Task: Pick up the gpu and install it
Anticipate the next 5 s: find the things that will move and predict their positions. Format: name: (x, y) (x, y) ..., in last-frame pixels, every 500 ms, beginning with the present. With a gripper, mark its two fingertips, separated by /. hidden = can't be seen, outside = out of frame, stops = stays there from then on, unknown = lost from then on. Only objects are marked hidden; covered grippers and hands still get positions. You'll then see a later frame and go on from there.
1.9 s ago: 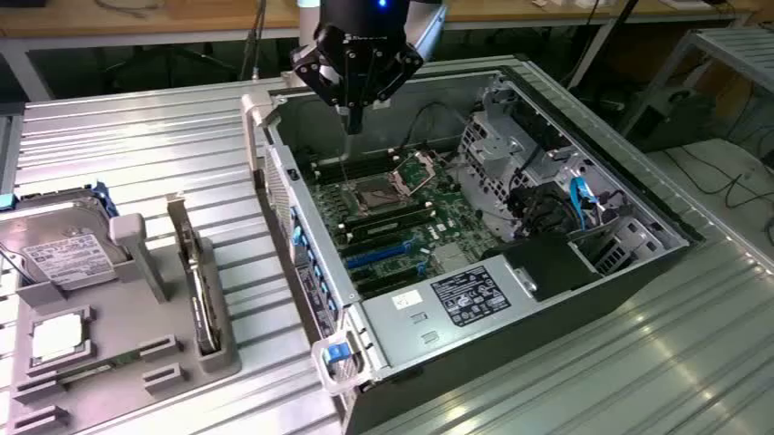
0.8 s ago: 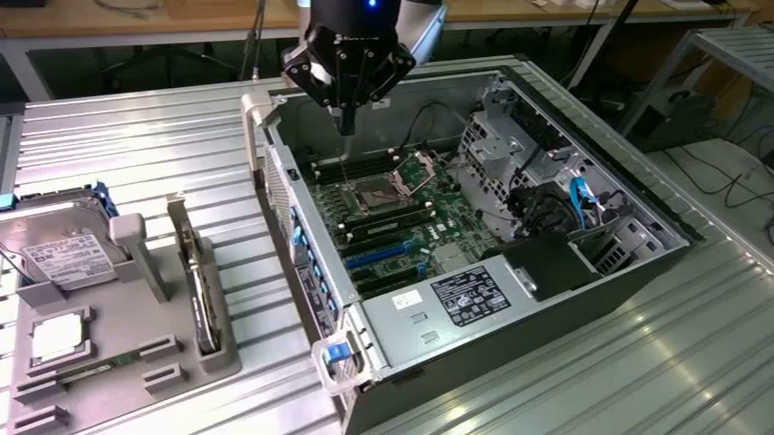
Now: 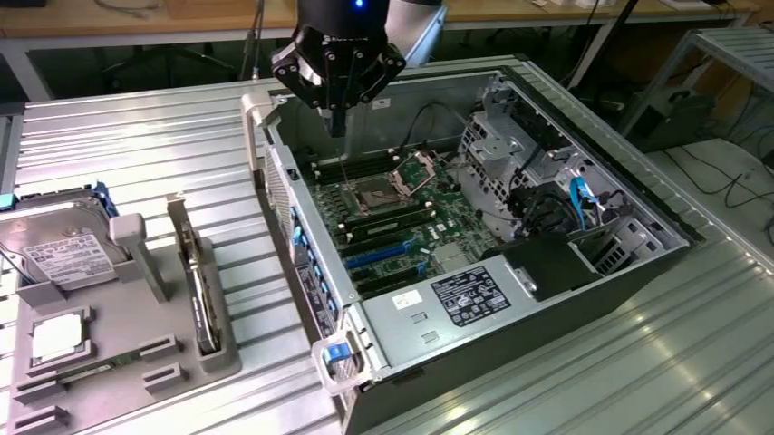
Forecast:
gripper: (337, 131)/(337, 131) (334, 132)/(334, 132) (331, 132)/(330, 132) (328, 133)/(327, 133) (324, 133)/(324, 133) (320, 134)/(320, 134) (316, 136)/(316, 136) (311, 138)/(311, 138) (307, 140)/(306, 140) (303, 142)/(303, 142) (299, 143)/(298, 143)

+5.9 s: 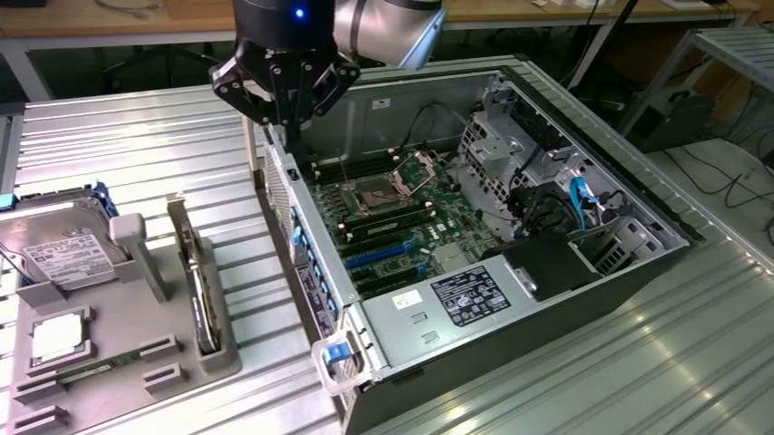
gripper: (292, 147)/(292, 147) (288, 149)/(287, 149) (281, 151)/(281, 151) (275, 153)/(275, 153) (267, 155)/(266, 155) (257, 157)/(257, 157) (245, 161)/(244, 161) (235, 165)/(235, 165) (226, 171)/(226, 171) (218, 175)/(217, 175) (205, 180)/(205, 180)

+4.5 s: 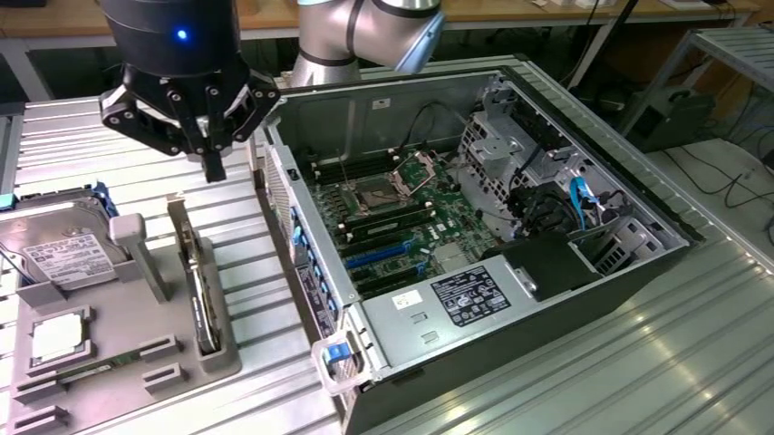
gripper: (218, 175)/(217, 175) (205, 180)/(205, 180) (194, 185)/(194, 185) (182, 191)/(181, 191) (169, 196)/(168, 196) (157, 201)/(156, 201) (149, 204)/(148, 204) (149, 204)/(148, 204) (149, 204)/(148, 204) (151, 203)/(146, 205) (170, 197)/(125, 209)

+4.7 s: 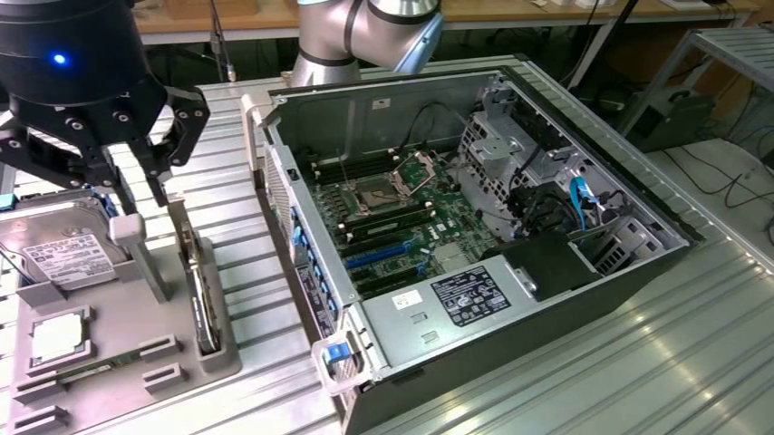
gripper: (155, 202)/(142, 206) (172, 197)/(123, 209) (179, 193)/(114, 210) (180, 197)/(116, 214) (183, 204)/(120, 221) (185, 211)/(123, 227) (188, 218)/(128, 235) (190, 224)/(131, 241) (194, 230)/(136, 247) (199, 234)/(142, 251) (206, 236)/(150, 253)

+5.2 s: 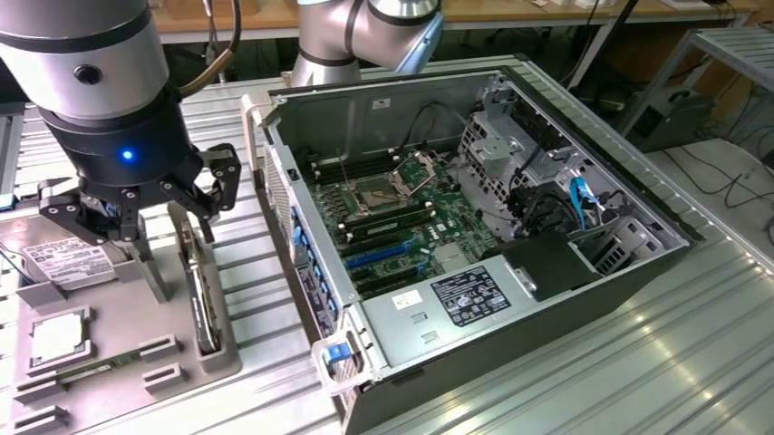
gripper: (208, 237)/(152, 254) (210, 240)/(155, 257) (211, 243)/(157, 260) (212, 246)/(159, 263) (214, 251)/(161, 268) (215, 256)/(163, 273) (216, 261)/(165, 277) (217, 266)/(167, 282) (219, 270)/(169, 286) (219, 273)/(171, 289) (220, 276)/(172, 292)

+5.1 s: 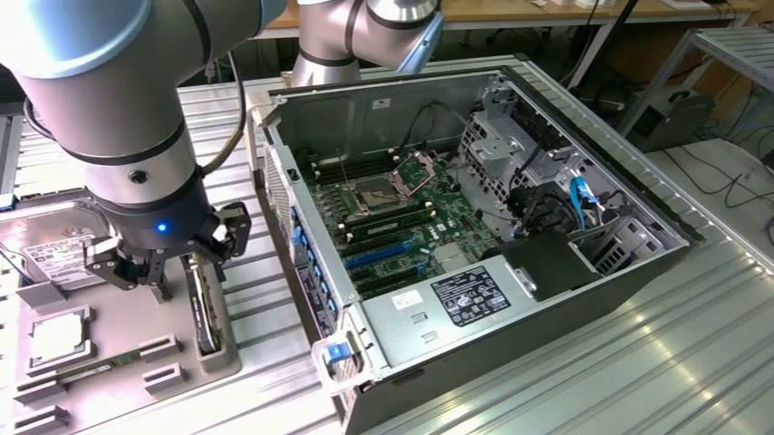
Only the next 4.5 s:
gripper: (220, 276)/(172, 292) (221, 278)/(173, 294) (222, 280)/(174, 295) (223, 283)/(175, 297) (224, 285)/(176, 299) (224, 287)/(178, 301) (225, 290)/(179, 302) stops

